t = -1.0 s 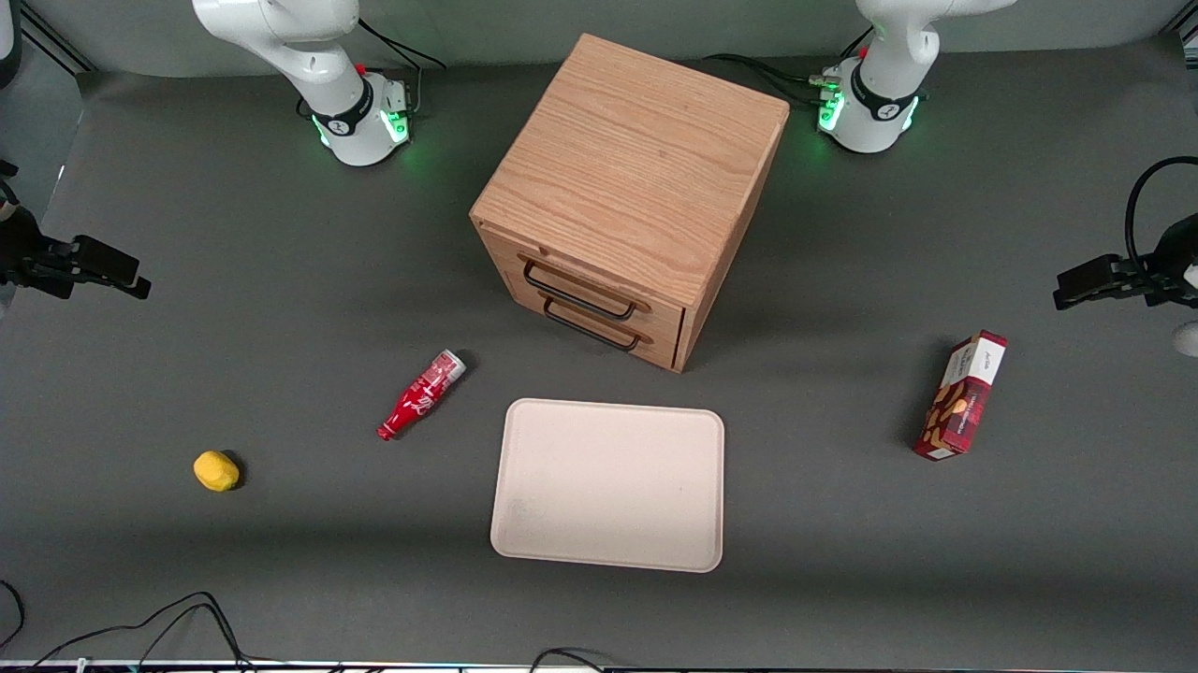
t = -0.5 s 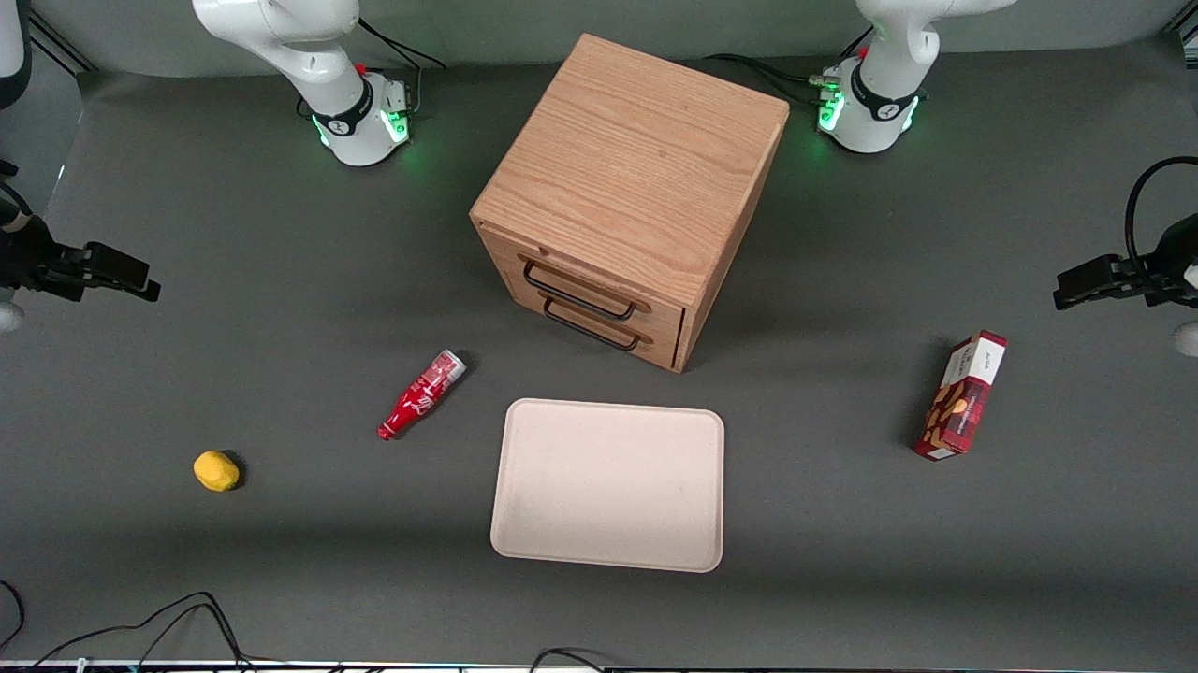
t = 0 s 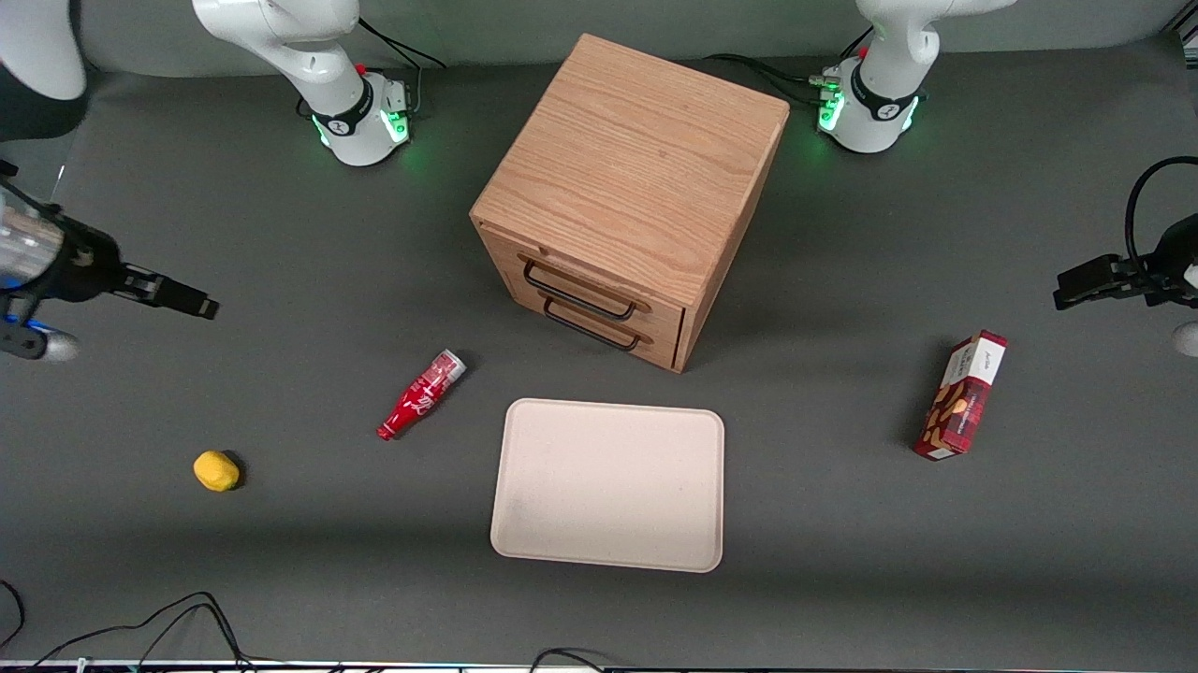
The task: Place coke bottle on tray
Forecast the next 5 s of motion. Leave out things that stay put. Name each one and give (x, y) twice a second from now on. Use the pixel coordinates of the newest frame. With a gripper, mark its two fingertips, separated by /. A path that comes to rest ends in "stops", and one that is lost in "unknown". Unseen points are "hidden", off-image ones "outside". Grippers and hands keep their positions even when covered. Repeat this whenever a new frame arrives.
red coke bottle: (423, 393) (423, 393) (423, 393) (423, 393) (423, 393) (423, 393) (422, 396) (398, 398) (362, 402) (370, 429) (461, 469)
gripper: (157, 294)/(216, 312) (300, 304)/(345, 336) (364, 332)/(400, 365) (398, 360)/(431, 392) (414, 369)/(446, 399) (420, 374)/(448, 400) (426, 381)/(444, 397) (404, 387)/(424, 405) (354, 379)/(382, 396) (371, 408)/(405, 418) (449, 455)/(482, 455)

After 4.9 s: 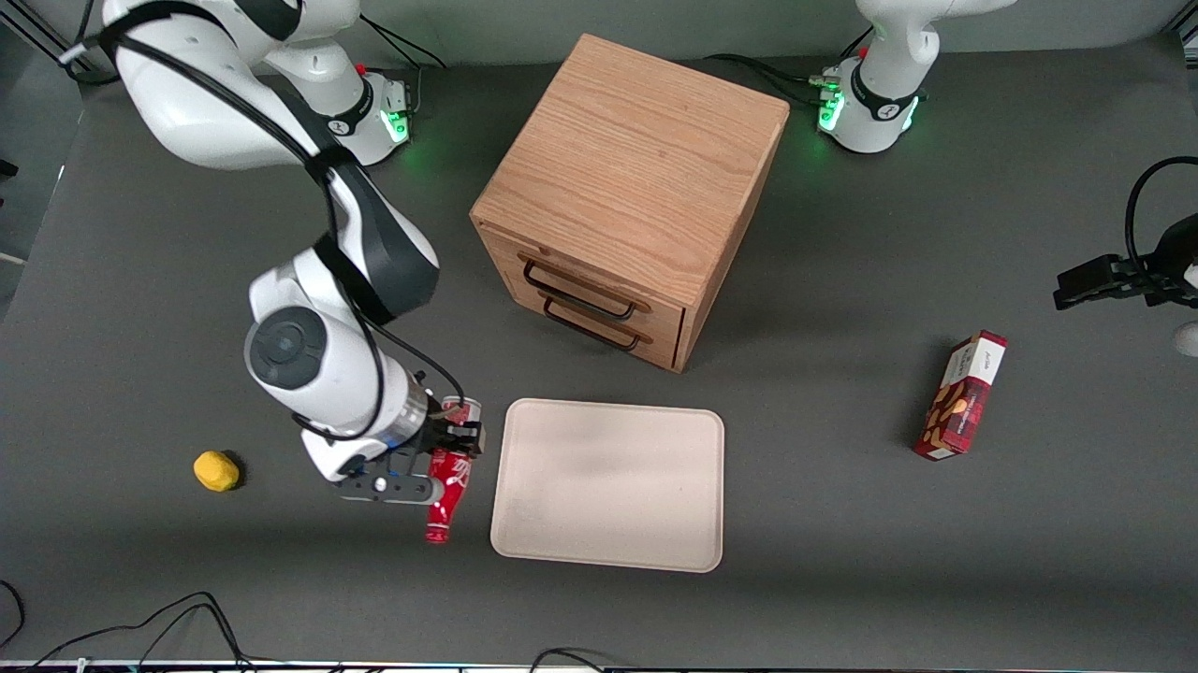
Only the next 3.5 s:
red coke bottle: (451, 467) (493, 474) (516, 478) stops
gripper: (440, 449)/(474, 451) (484, 455)/(515, 454) (510, 465)/(538, 465) (504, 468)/(541, 469) (490, 477)/(540, 478) (409, 472)/(466, 478) (247, 403)/(309, 407) (156, 286)/(220, 291)

